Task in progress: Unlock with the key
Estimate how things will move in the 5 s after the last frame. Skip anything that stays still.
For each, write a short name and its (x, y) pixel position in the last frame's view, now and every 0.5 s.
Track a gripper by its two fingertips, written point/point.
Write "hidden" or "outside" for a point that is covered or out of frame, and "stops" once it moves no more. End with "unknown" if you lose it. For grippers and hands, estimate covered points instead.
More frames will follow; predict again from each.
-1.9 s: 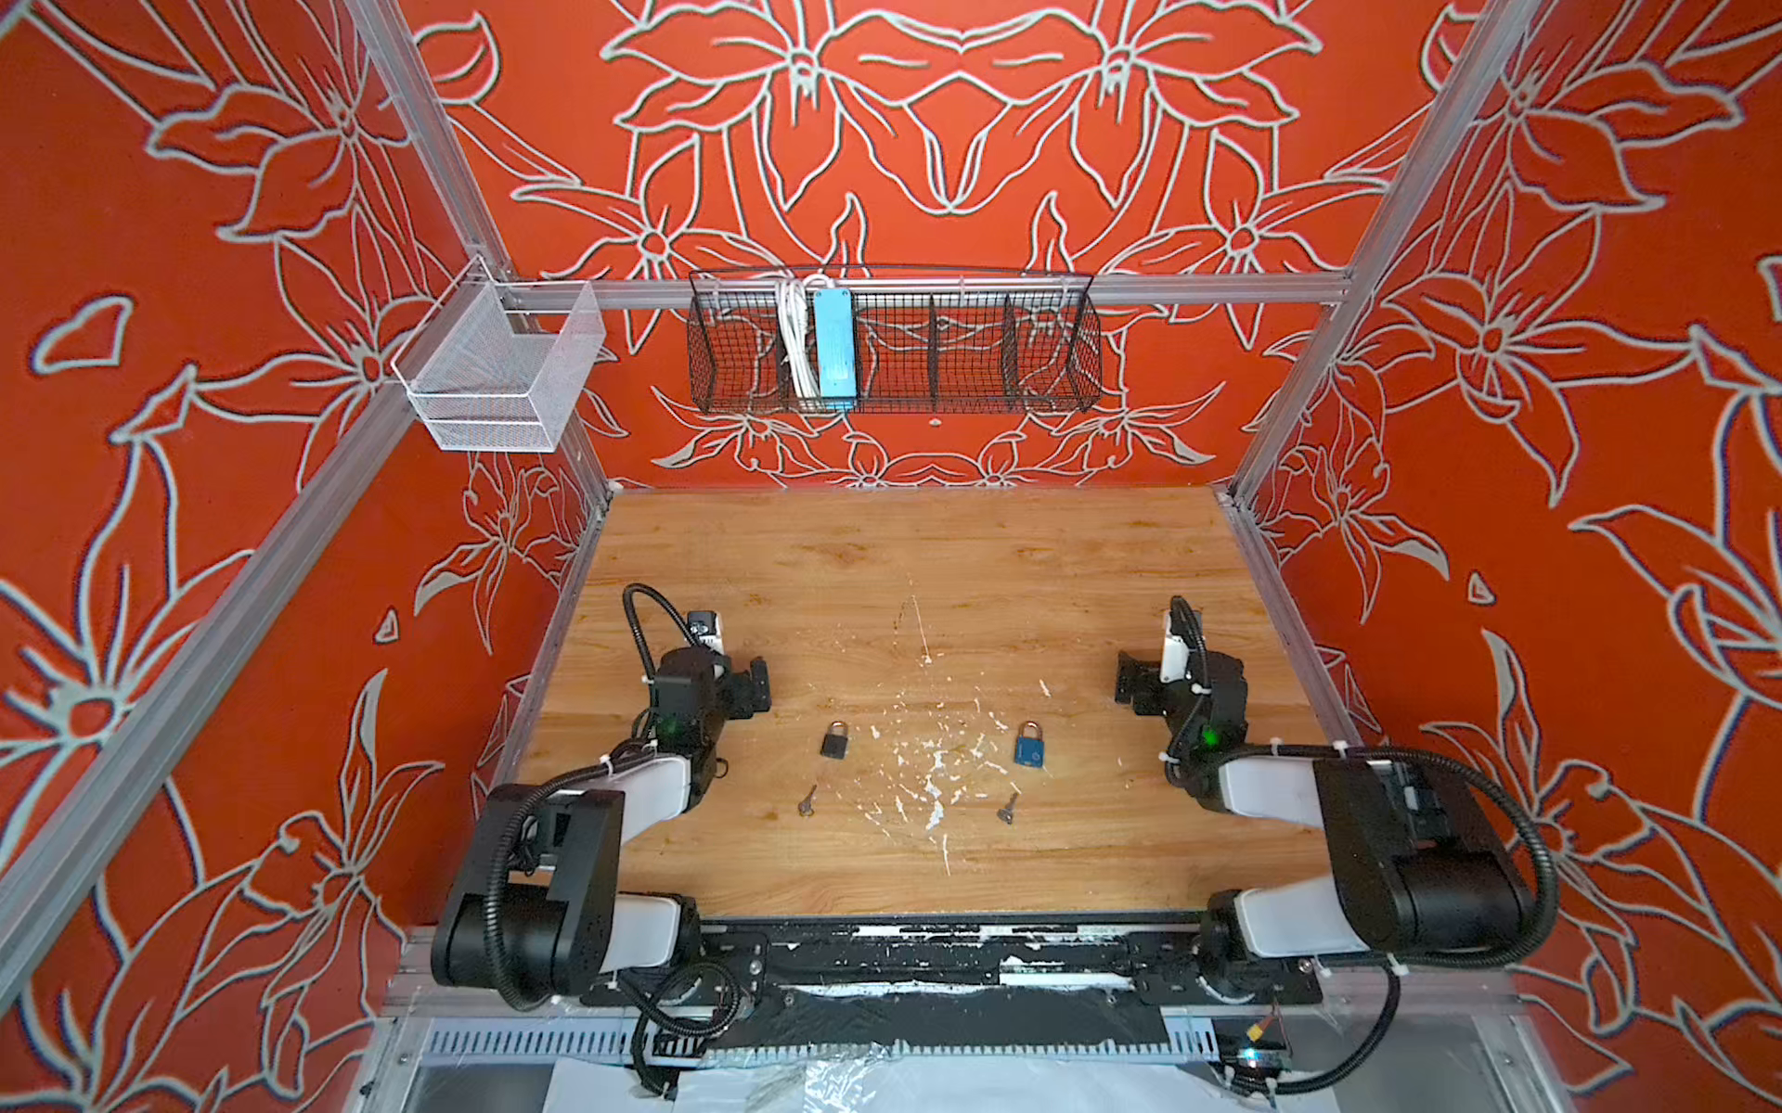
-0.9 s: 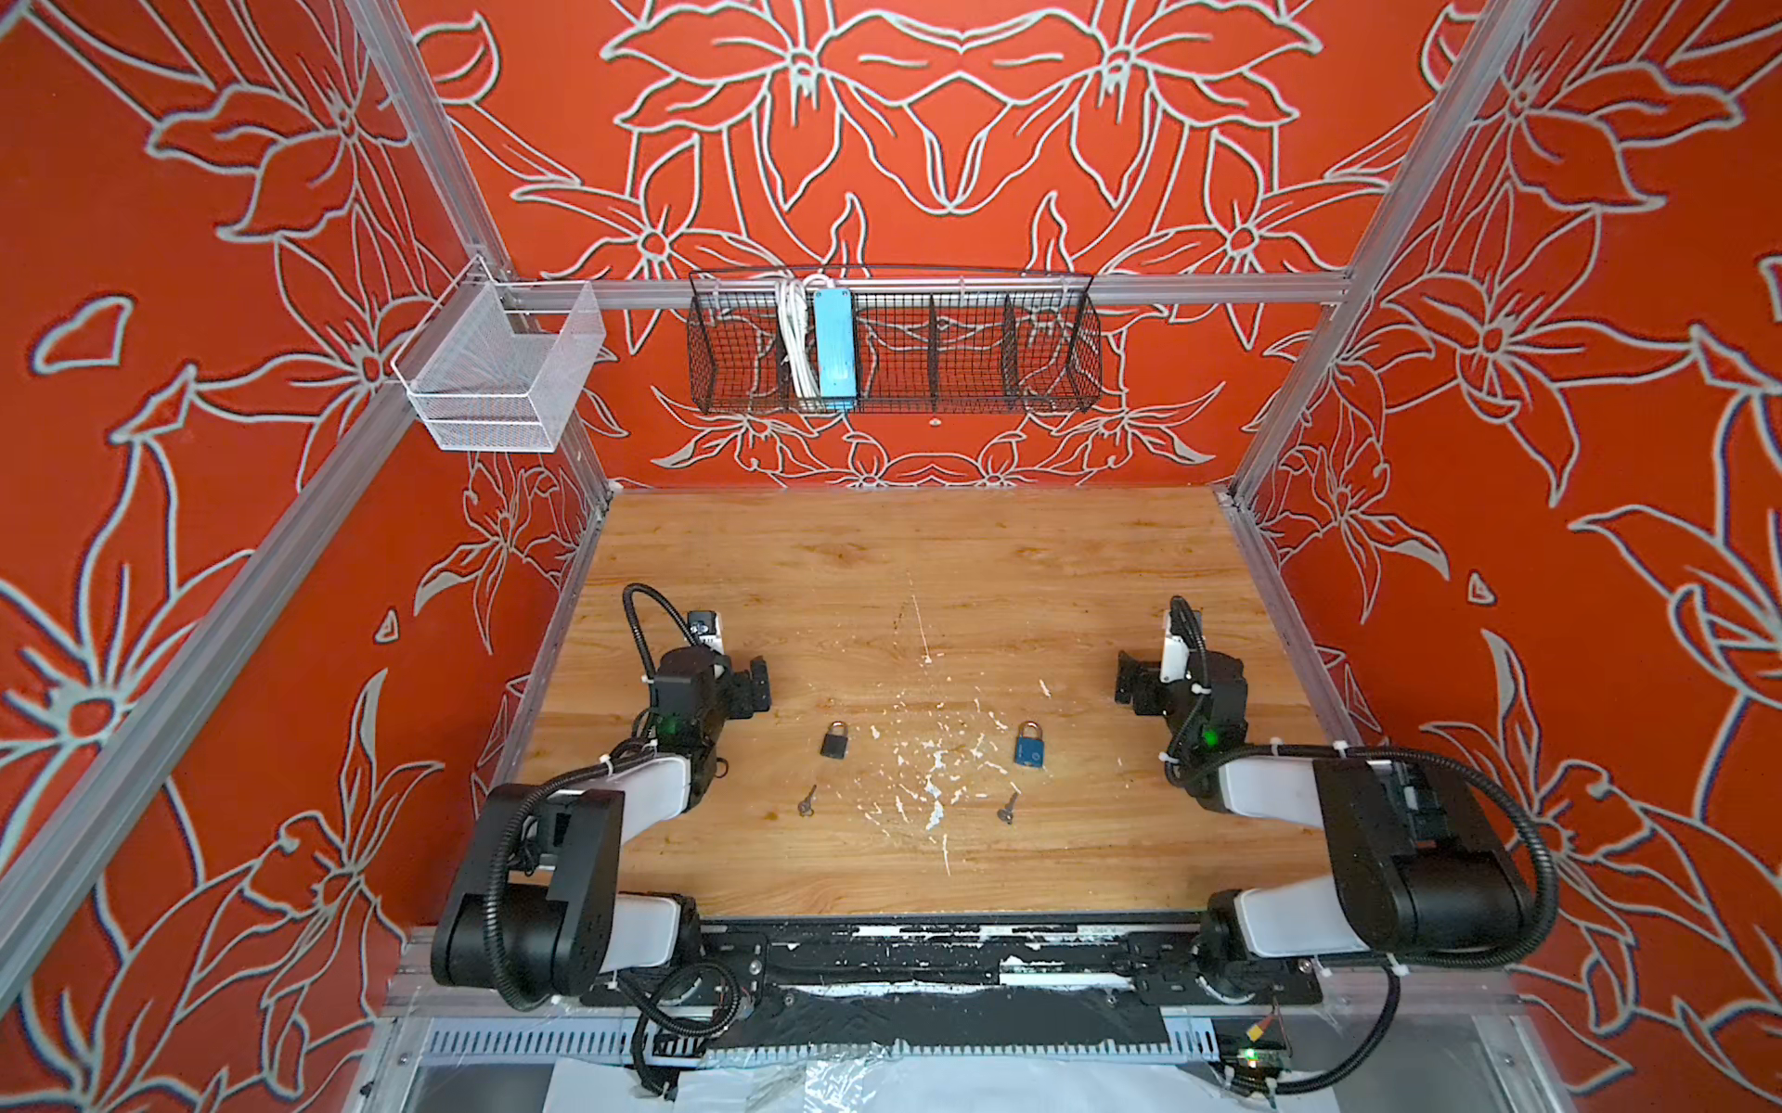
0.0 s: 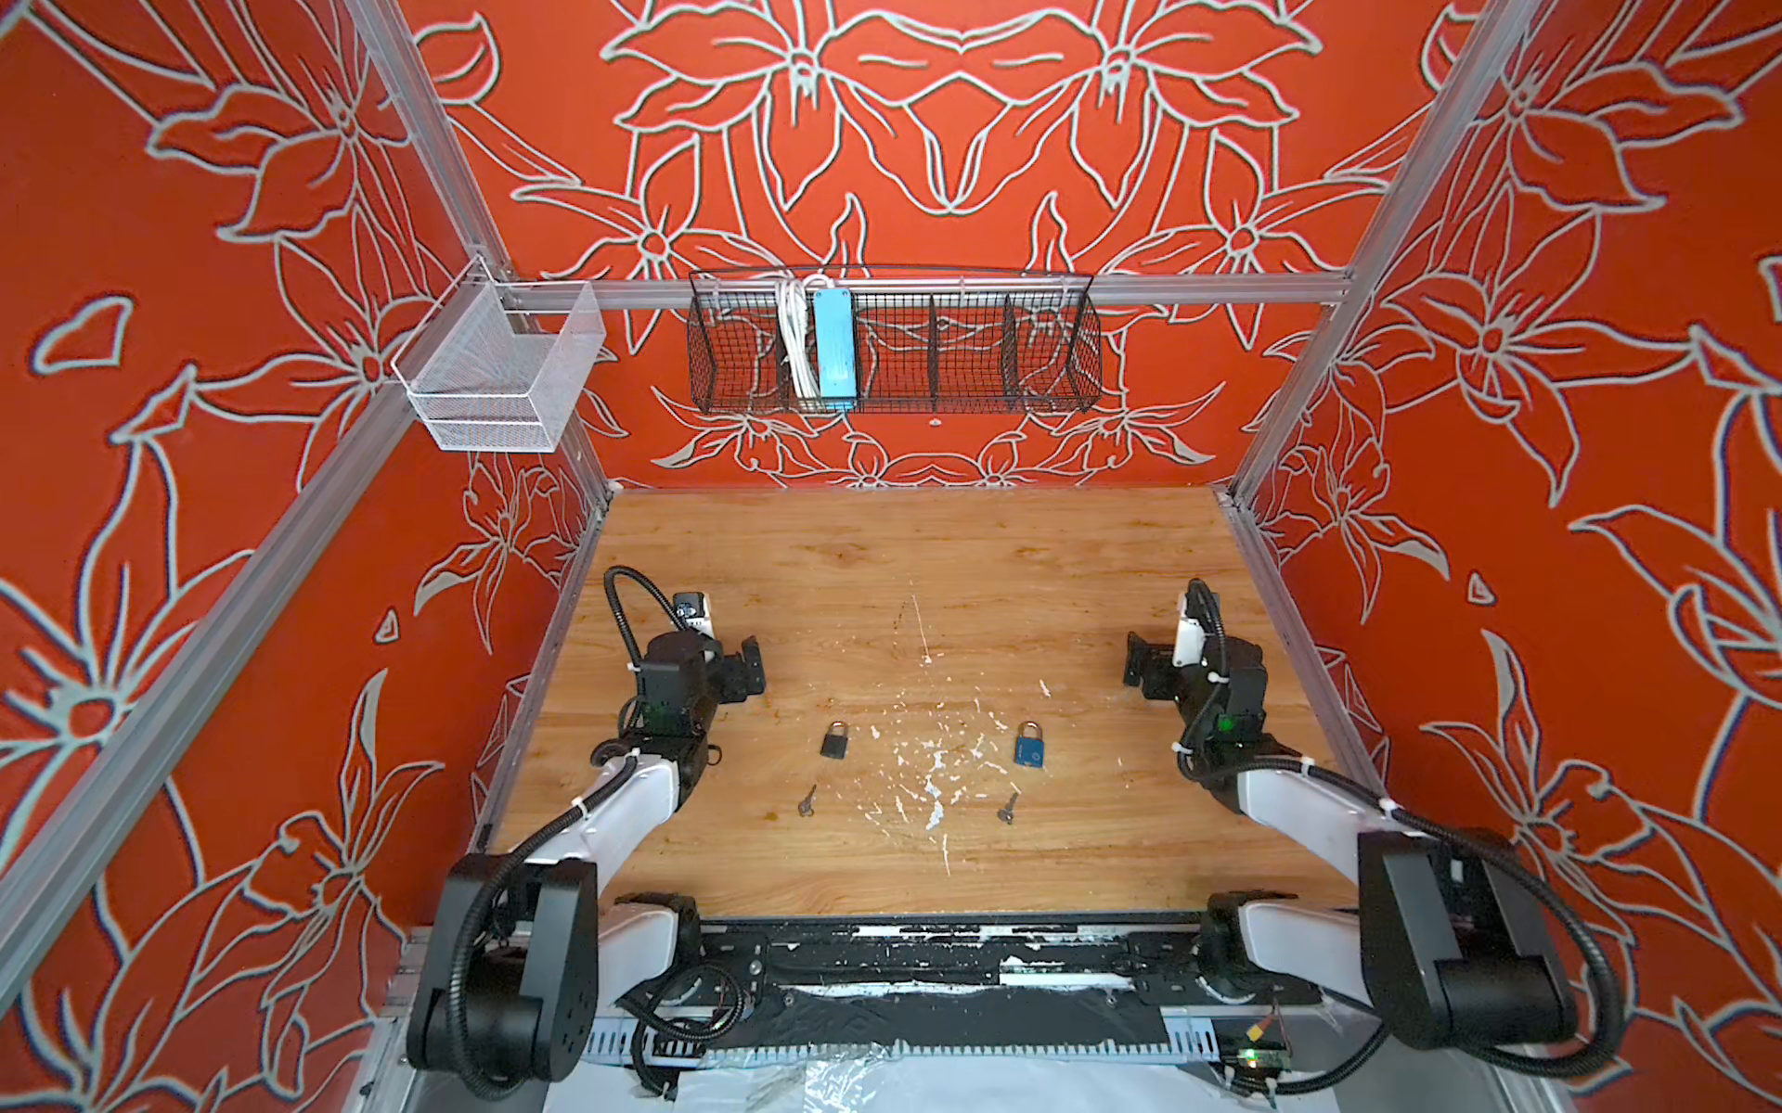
robot's left gripper: (687, 646)/(753, 641) (675, 642)/(740, 623) (698, 678)/(751, 642) (780, 707)/(833, 679) (837, 743)/(893, 723) (878, 760)/(936, 747) (880, 760)/(939, 744) (873, 763)/(933, 746) stops
robot's right gripper: (1132, 635)/(1201, 636) (1143, 616)/(1211, 633) (1125, 642)/(1184, 666) (1083, 683)/(1139, 698) (1040, 749)/(1094, 749) (1017, 788)/(1067, 776) (1002, 812)/(1038, 799) (1002, 822)/(1019, 814) (1007, 818)/(1016, 813) (1007, 816)/(1010, 814) (1003, 803)/(1005, 802)

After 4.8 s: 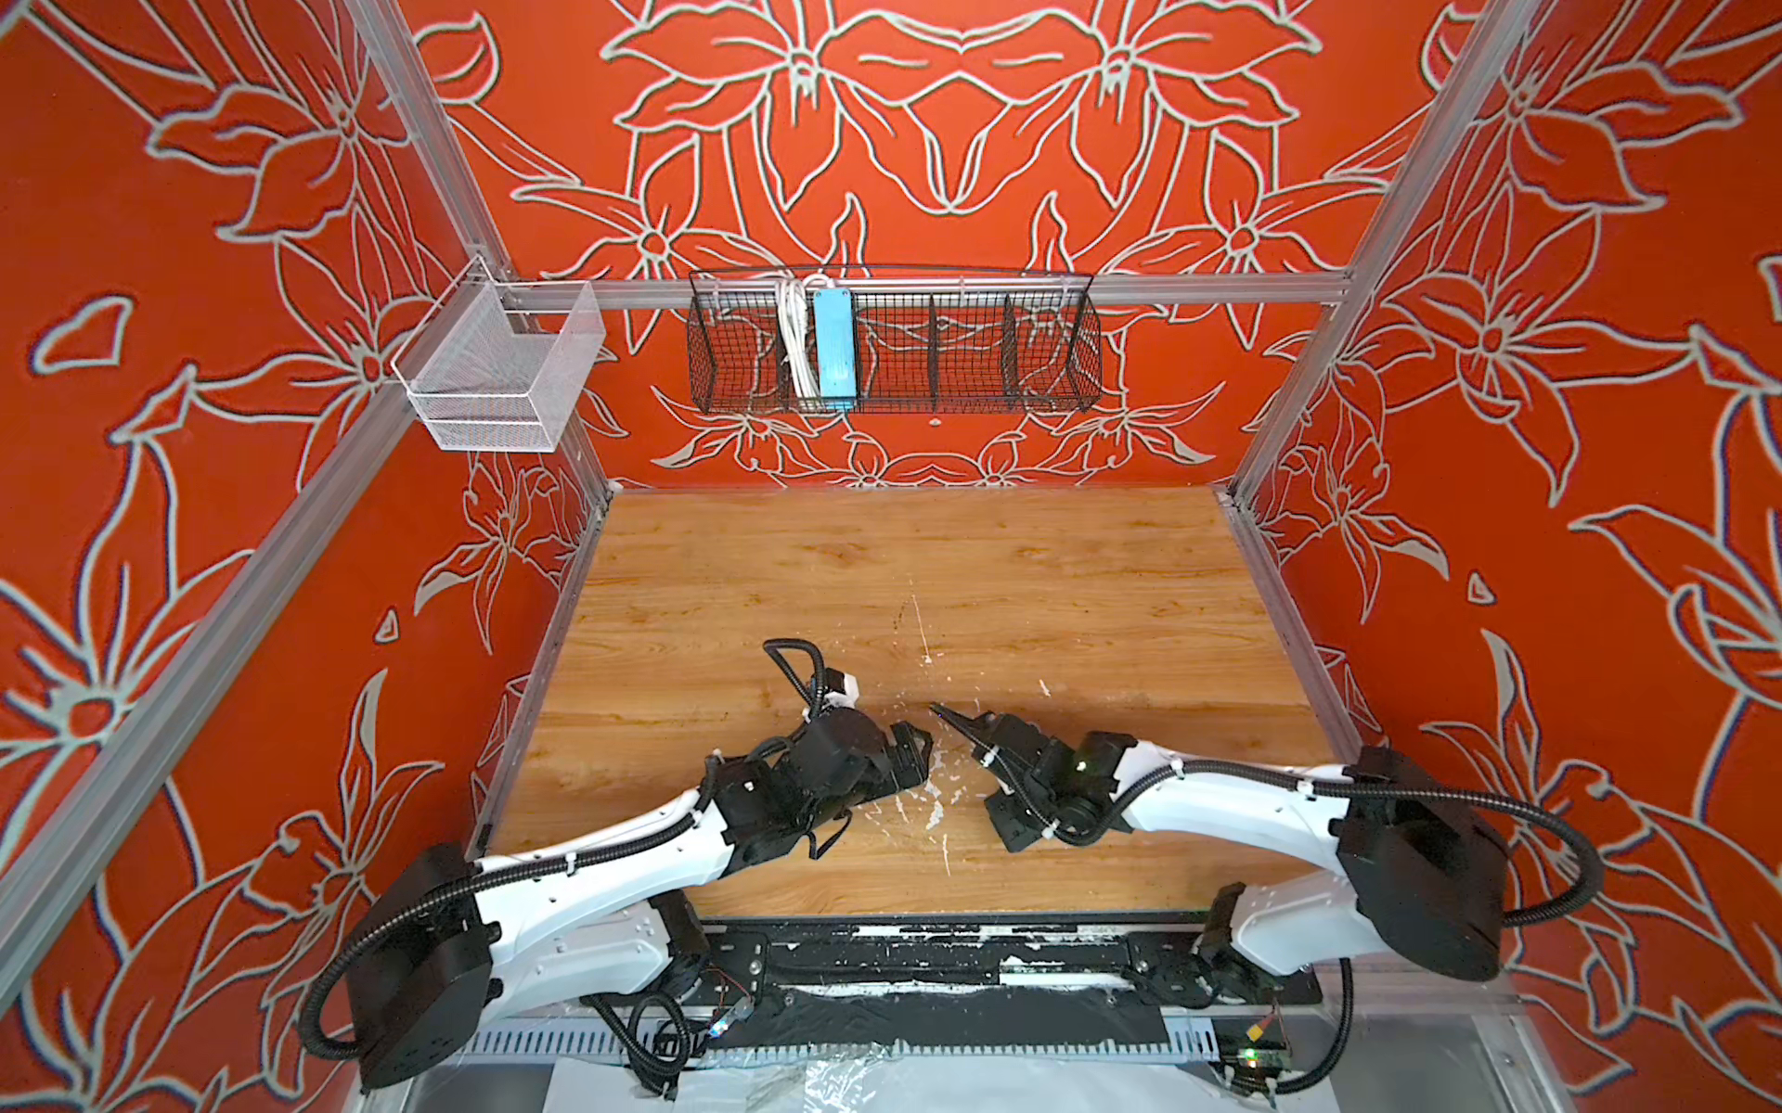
robot's left gripper: (871, 760)/(930, 740) (858, 748)/(914, 726) (857, 746)/(908, 722) (912, 739)/(943, 727) (936, 735)/(946, 732) (940, 733)/(941, 732) (928, 707)/(929, 707) (931, 635)/(932, 635) (960, 621)/(961, 621) stops
robot's right gripper: (1008, 813)/(1009, 812) (997, 791)/(998, 790) (966, 782)/(967, 780) (942, 778)/(943, 776) (936, 770)/(937, 768) (938, 771)/(939, 769) (941, 785)/(958, 748) (966, 723)/(995, 692) (969, 669)/(980, 665) (972, 657)/(975, 653) (969, 655)/(969, 654)

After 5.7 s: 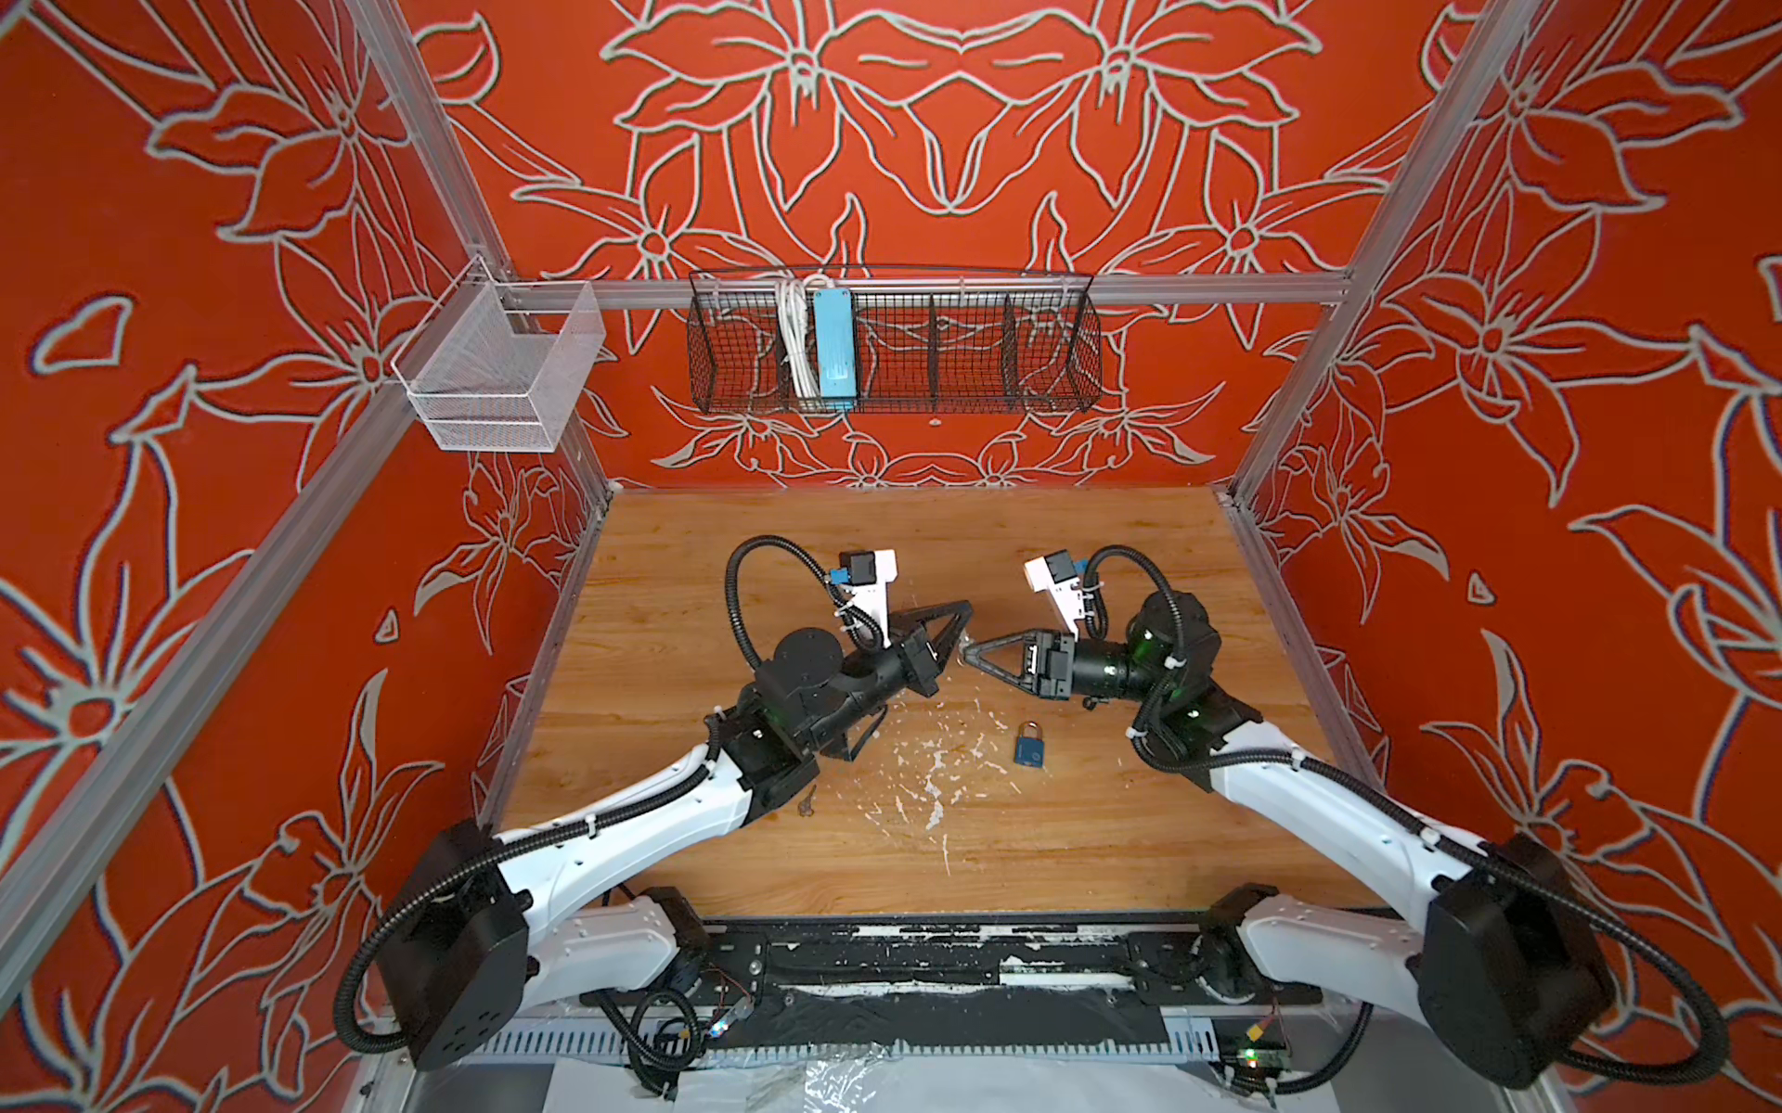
small silver key: (966, 640) (966, 640) (980, 640) (1028, 658) (1068, 690) (1089, 704) hidden hidden hidden hidden hidden
robot's left gripper: (971, 609)/(972, 609) (972, 607)/(973, 608) (952, 607)/(980, 612) (923, 646)/(975, 632) (950, 698)/(1013, 689) (1002, 724)/(1060, 726) (1006, 738)/(1060, 745) (1005, 747)/(1047, 754) (1001, 749)/(1029, 752) (962, 766)/(988, 764) (959, 770)/(989, 766)
robot's right gripper: (967, 652)/(967, 652) (966, 652)/(966, 651) (981, 651)/(981, 651) (1037, 678)/(1038, 678) (1076, 703)/(1077, 704) (1091, 711)/(1092, 712) (1098, 712)/(1099, 713) (1098, 712)/(1099, 713) (1094, 715)/(1095, 716) (1069, 730)/(1070, 731) (1059, 733)/(1060, 733)

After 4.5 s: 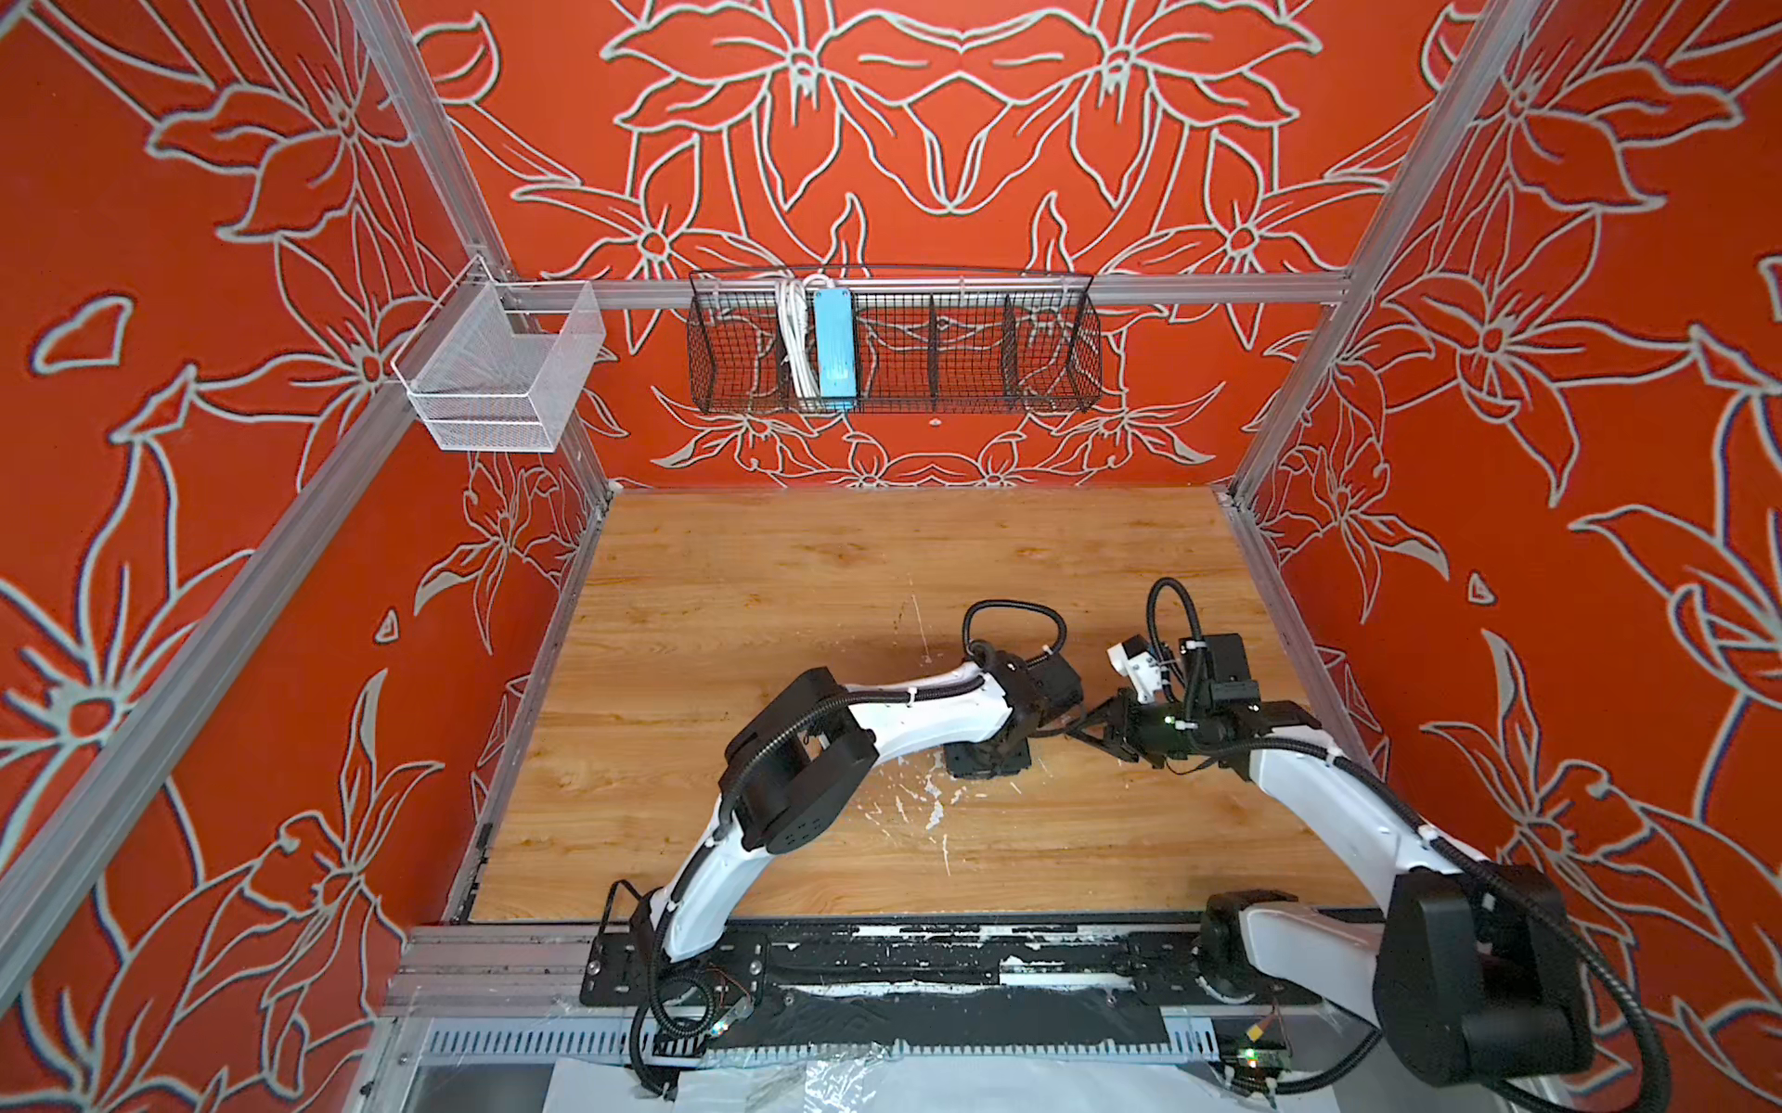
small silver key: hidden hidden hidden (1044, 746) (1021, 761) (989, 751) (974, 744) (969, 741) (971, 738) hidden hidden
robot's left gripper: (962, 766)/(988, 764) (959, 770)/(989, 766) (960, 770)/(985, 765) (951, 747)/(976, 738) (946, 720)/(970, 709) (942, 711)/(965, 697) stops
robot's right gripper: (1069, 730)/(1070, 731) (1059, 733)/(1060, 733) (1056, 736)/(1057, 737) (1051, 753)/(1052, 753) (1028, 766)/(1029, 767) (994, 760)/(995, 761) (976, 750)/(977, 750) (976, 747)/(977, 747) (978, 741)/(979, 741) (981, 729)/(982, 729) (974, 723)/(975, 723)

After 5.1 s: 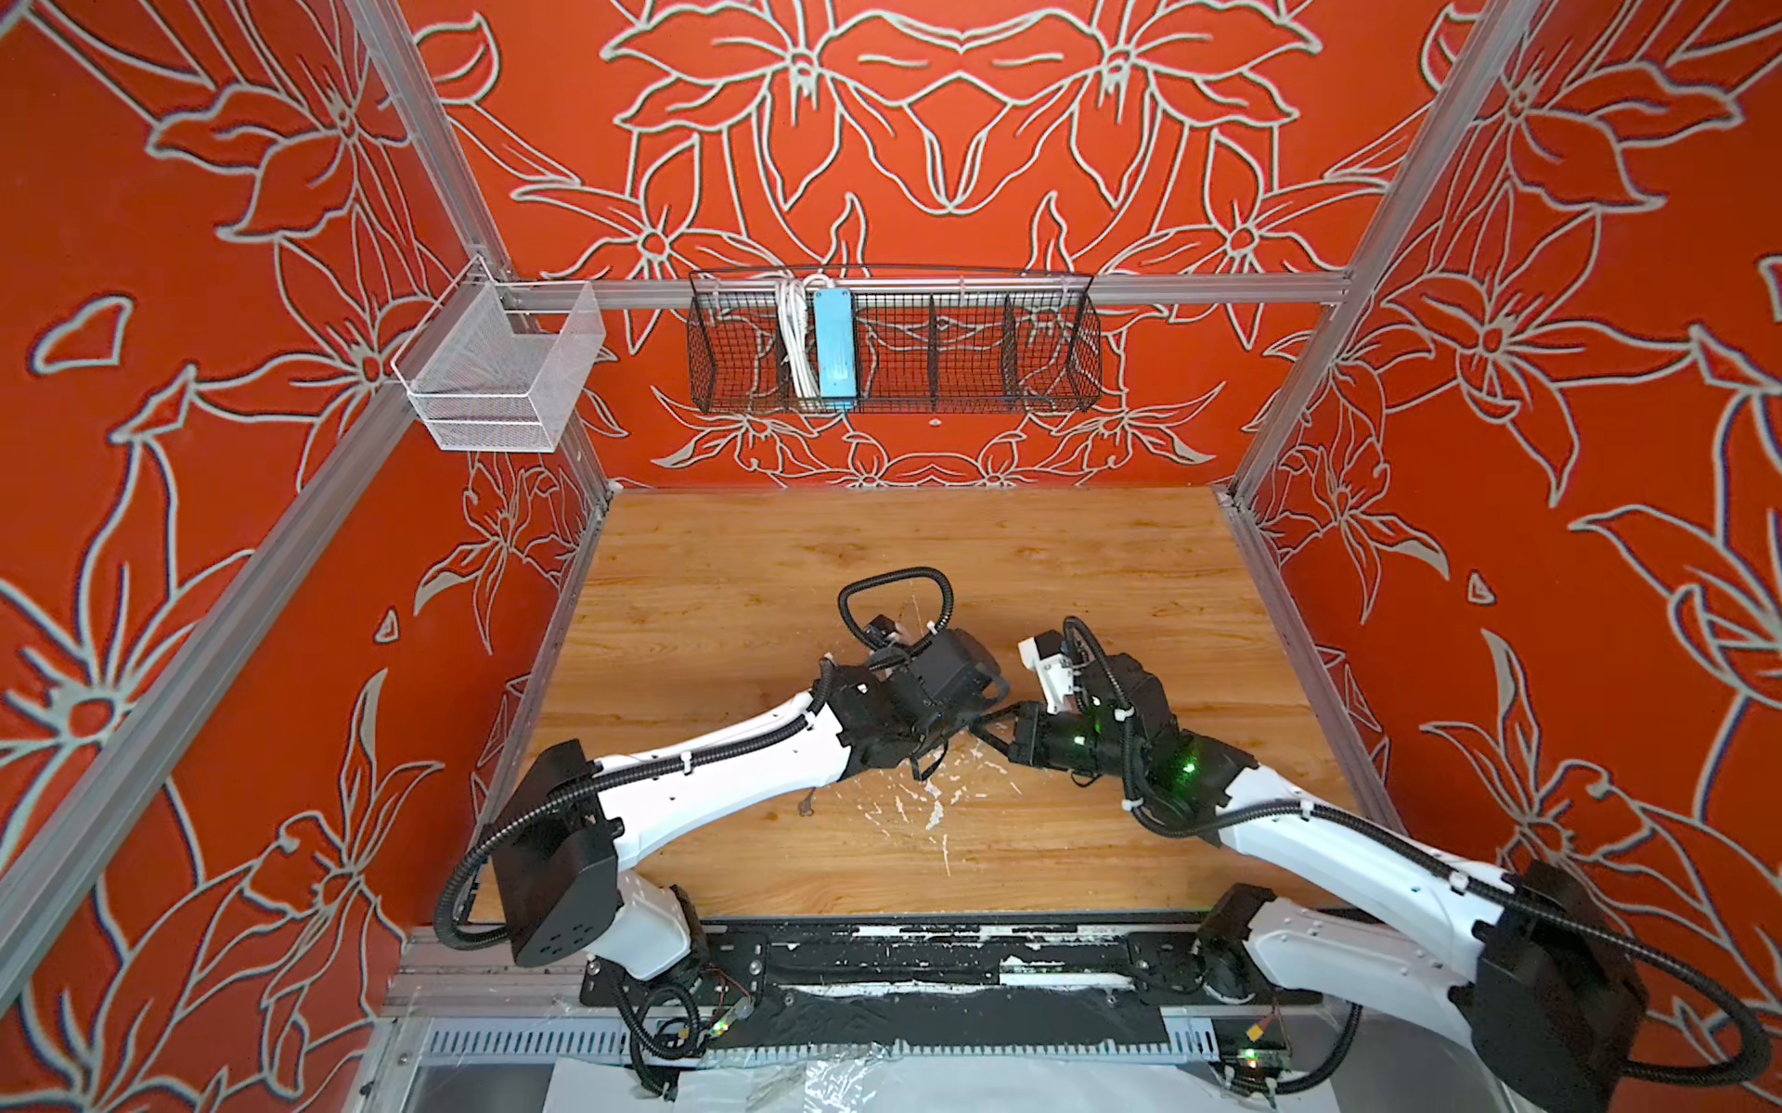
robot's left gripper: (951, 707)/(971, 690) (945, 702)/(967, 686) (934, 692)/(955, 676) (934, 692)/(955, 676) (936, 690)/(957, 673) (937, 689)/(958, 673) (936, 678)/(956, 661) (936, 664)/(953, 645) stops
robot's right gripper: (973, 724)/(974, 724) (969, 723)/(972, 723) (970, 719)/(978, 720) (965, 705)/(974, 708) (958, 703)/(965, 706) (959, 701)/(960, 701) (954, 689)/(955, 689) (951, 674)/(951, 675) stops

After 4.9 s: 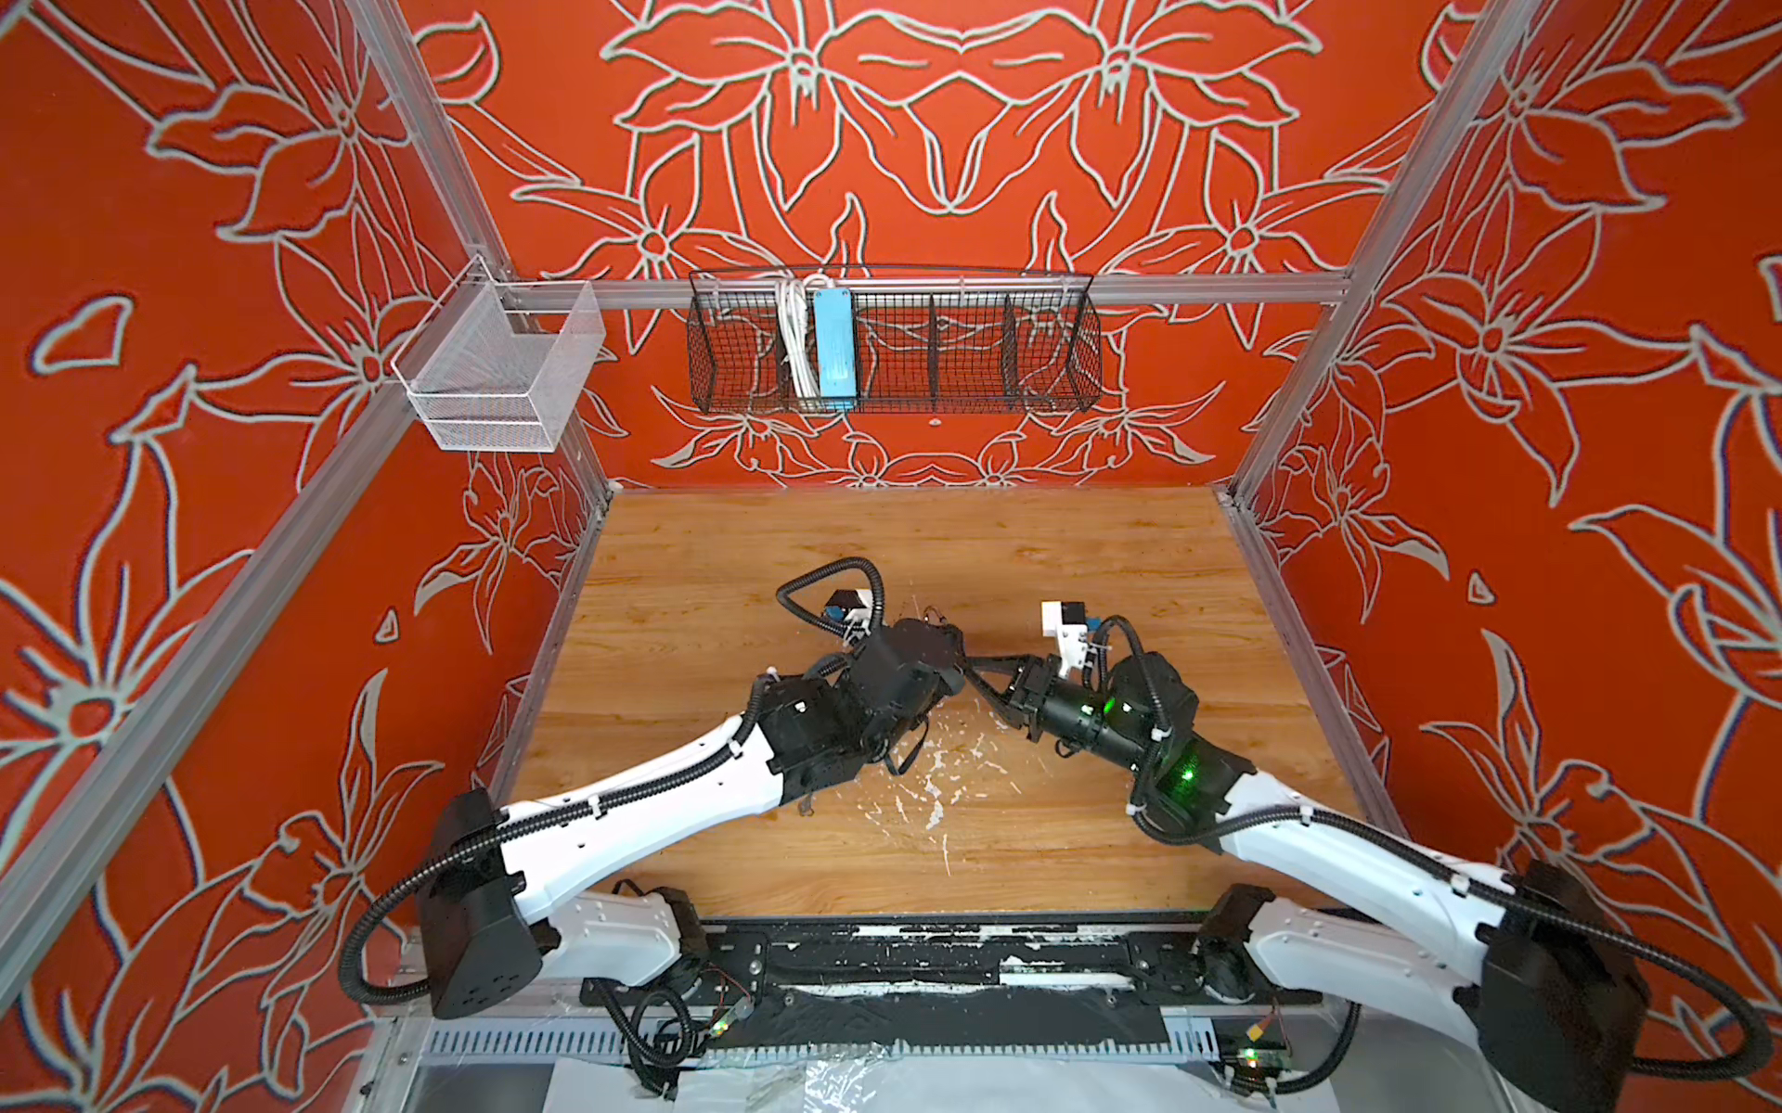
blue padlock: (933, 632) (934, 645) (935, 659) (937, 672) (938, 686) stops
robot's left gripper: (942, 653)/(959, 635) (919, 657)/(943, 645) (918, 653)/(946, 658) (928, 689)/(951, 706) (935, 679)/(958, 697) stops
robot's right gripper: (959, 664)/(960, 667) (963, 681)/(973, 688) (988, 683)/(1008, 683) (972, 668)/(998, 663) (953, 659)/(985, 652) (957, 651)/(995, 641) (959, 651)/(999, 635) (969, 654)/(1011, 635) (983, 666)/(1022, 651) (989, 656)/(1026, 645) (973, 649)/(1007, 639)

